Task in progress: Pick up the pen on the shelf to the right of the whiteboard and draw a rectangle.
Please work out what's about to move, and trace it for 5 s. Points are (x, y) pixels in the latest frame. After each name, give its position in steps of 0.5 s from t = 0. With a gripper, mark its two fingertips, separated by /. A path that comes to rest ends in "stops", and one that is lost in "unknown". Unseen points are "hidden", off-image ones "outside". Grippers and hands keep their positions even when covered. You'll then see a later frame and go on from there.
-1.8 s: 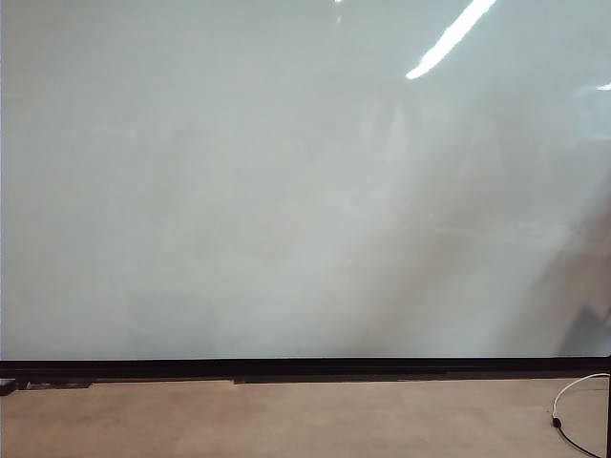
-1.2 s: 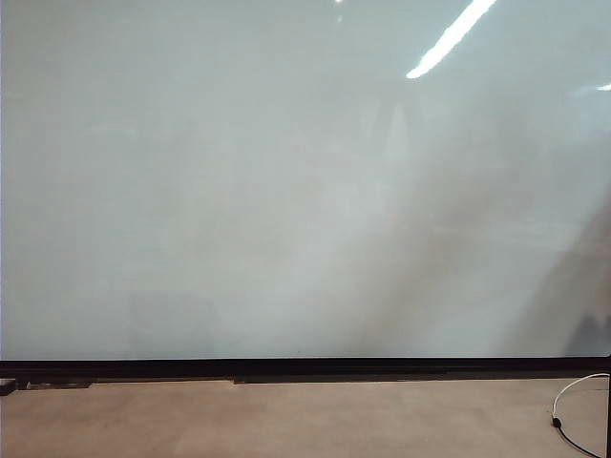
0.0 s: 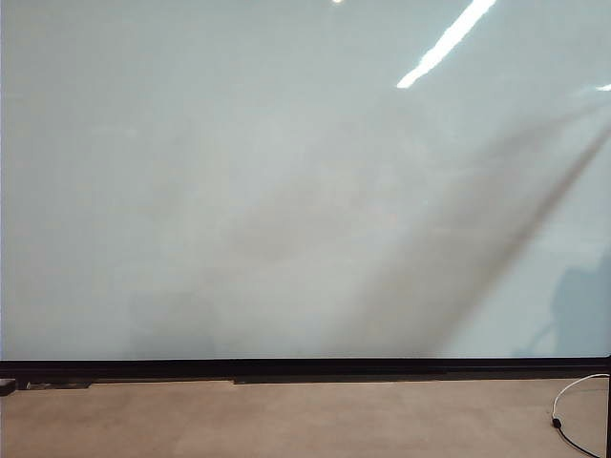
white marker pen with black tip: hidden (607, 82) (534, 70) (459, 122) (424, 163) (398, 193) (359, 203) (357, 196) (355, 188) (355, 176) (357, 148)
robot's right gripper: outside outside (549, 54)/(556, 55) (481, 110)/(487, 111) (435, 146)/(439, 145) (414, 175)/(418, 173) (373, 187)/(376, 185) (369, 179)/(373, 177) (369, 173)/(372, 171) (370, 160)/(374, 157) (372, 128)/(376, 126)

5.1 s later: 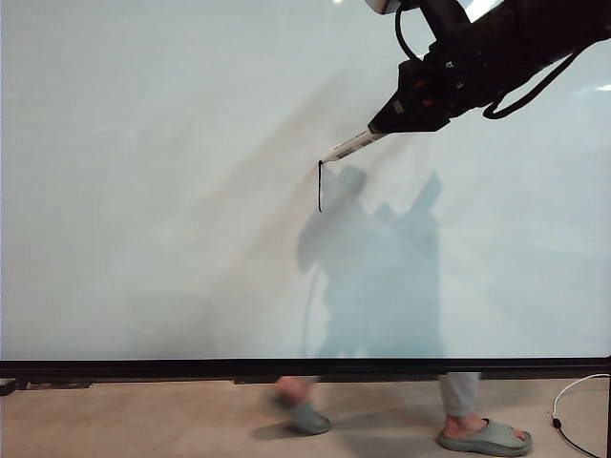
white marker pen with black tip: (357, 143) (359, 130) (355, 120) (347, 121) (355, 109) (363, 120) (372, 128) (365, 133) (367, 132) (369, 132) (379, 130)
robot's right gripper: (372, 125)/(376, 124) (373, 111)/(377, 110) (365, 90)/(369, 88) (371, 100)/(376, 99) (371, 91)/(376, 92) (381, 113)/(386, 113) (389, 113)/(393, 114) (378, 113)/(382, 114) (384, 119)/(388, 119) (387, 120)/(391, 120) (399, 114)/(403, 115)

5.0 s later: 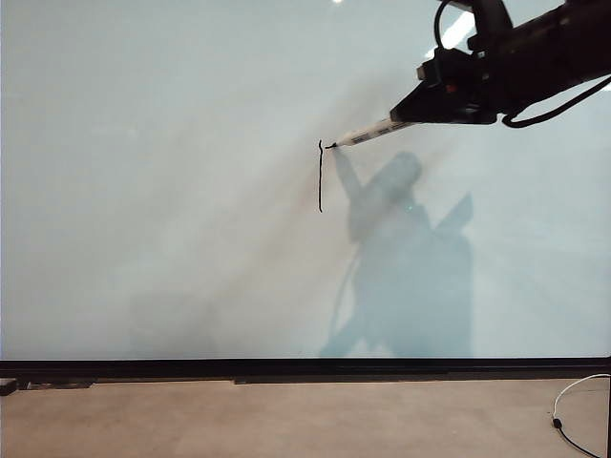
white marker pen with black tip: (378, 130) (386, 128) (396, 130) (421, 131) (431, 129) (408, 136) (379, 185) (368, 202) (367, 201) (364, 205) (364, 206)
robot's right gripper: (398, 115)/(402, 115) (409, 114)/(413, 114) (420, 116)/(424, 117) (446, 116)/(450, 117) (457, 114)/(462, 114) (420, 128)/(424, 129) (388, 186)/(392, 187) (388, 194)/(391, 194) (384, 187)/(388, 187) (382, 198)/(386, 198) (383, 196)/(387, 196)

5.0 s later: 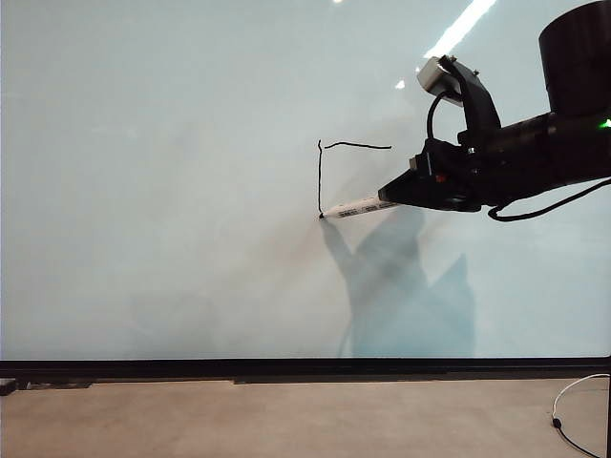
white marker pen with black tip: (364, 206) (365, 206) (373, 202) (398, 204) (408, 204) (415, 204) (423, 203) (440, 198) (446, 181) (443, 191) (447, 185)
robot's right gripper: (382, 196)/(386, 196) (385, 195)/(389, 196) (390, 193)/(394, 194) (417, 191)/(421, 191) (428, 192)/(432, 192) (434, 192)/(439, 192) (445, 188)/(449, 188) (461, 186)/(465, 186) (470, 163)/(474, 163) (453, 172)/(457, 170) (459, 163)/(463, 160)

